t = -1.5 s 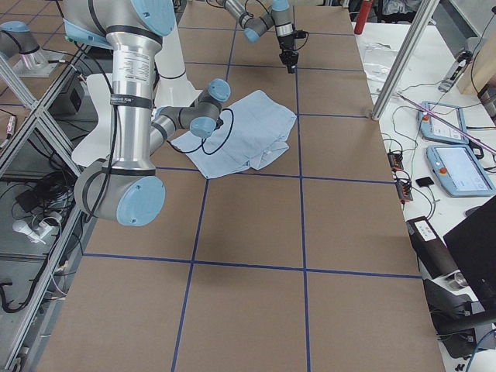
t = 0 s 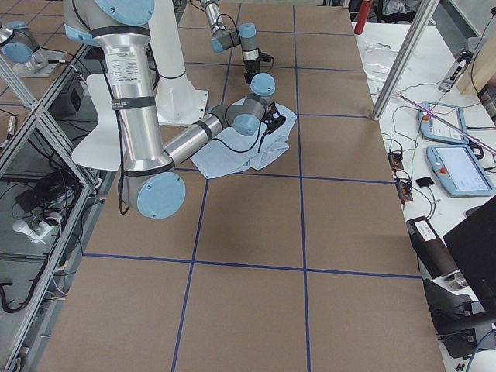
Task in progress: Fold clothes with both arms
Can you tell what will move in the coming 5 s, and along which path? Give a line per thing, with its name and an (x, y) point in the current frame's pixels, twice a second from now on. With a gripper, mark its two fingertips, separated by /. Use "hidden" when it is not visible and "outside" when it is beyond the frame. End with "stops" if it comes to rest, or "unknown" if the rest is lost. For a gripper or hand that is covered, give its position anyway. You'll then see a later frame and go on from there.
light blue shirt: (239, 135) (244, 134) (249, 132) (261, 124) (274, 116) (281, 111) stops
robot's left gripper: (254, 93)/(260, 95) (255, 94)/(258, 95) (272, 88)/(272, 88) (312, 83)/(312, 83) (327, 80)/(330, 81) (317, 66)/(322, 67) (310, 57)/(315, 58) (308, 57)/(313, 57) stops
robot's right gripper: (267, 120)/(252, 132) (268, 120)/(252, 132) (268, 119)/(253, 131) (270, 119)/(255, 131) (271, 114)/(257, 127) (263, 109)/(249, 121) (251, 108)/(236, 118) (244, 116)/(229, 124) (240, 119)/(226, 127) stops

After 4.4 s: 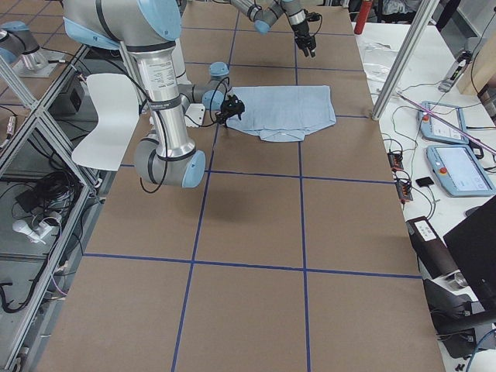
robot's left gripper: (307, 57)/(313, 57) (306, 55)/(312, 56) (306, 55)/(311, 56) (305, 55)/(311, 56) (305, 56)/(311, 56) (300, 59)/(306, 59) (268, 73)/(274, 74) (240, 84)/(246, 85) (227, 87)/(233, 89) (225, 88)/(230, 90) (231, 87)/(231, 87)

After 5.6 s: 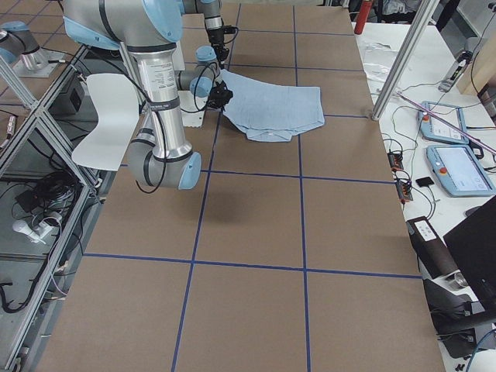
light blue shirt: (270, 107) (275, 108) (279, 108) (284, 109) (287, 109) (291, 109) stops
robot's left gripper: (223, 70)/(223, 70) (225, 59)/(225, 59) (257, 62)/(257, 62) (286, 64)/(286, 64) (305, 70)/(305, 70) (313, 73)/(314, 73) (316, 67)/(323, 68) (312, 55)/(317, 58) (307, 21)/(305, 27) outside/(299, 5) outside
robot's right gripper: (224, 112)/(224, 112) (233, 101)/(233, 101) (264, 99)/(264, 99) (289, 101)/(289, 101) (305, 107)/(305, 107) (316, 113)/(315, 114) (337, 113)/(328, 120) (345, 133)/(334, 147) (339, 171)/(337, 190) (318, 206)/(321, 229) (301, 214)/(303, 239)

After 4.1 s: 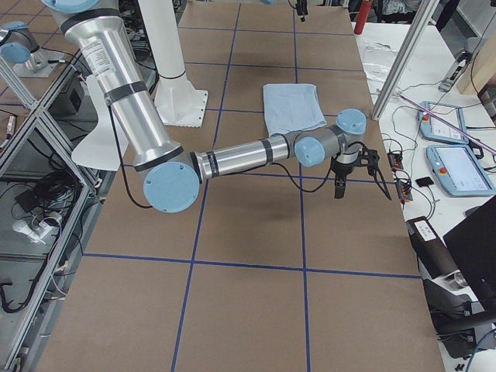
robot's left gripper: (306, 15)/(303, 21) outside/(298, 4) outside outside outside outside outside stops
robot's right gripper: (338, 179)/(337, 199) (313, 210)/(315, 234) (300, 215)/(301, 239) (292, 218)/(293, 243) (292, 216)/(292, 241) (291, 215)/(291, 240) (289, 216)/(289, 241) (285, 215)/(285, 240) (285, 211)/(285, 236) (286, 209)/(287, 234) (288, 208)/(289, 234)

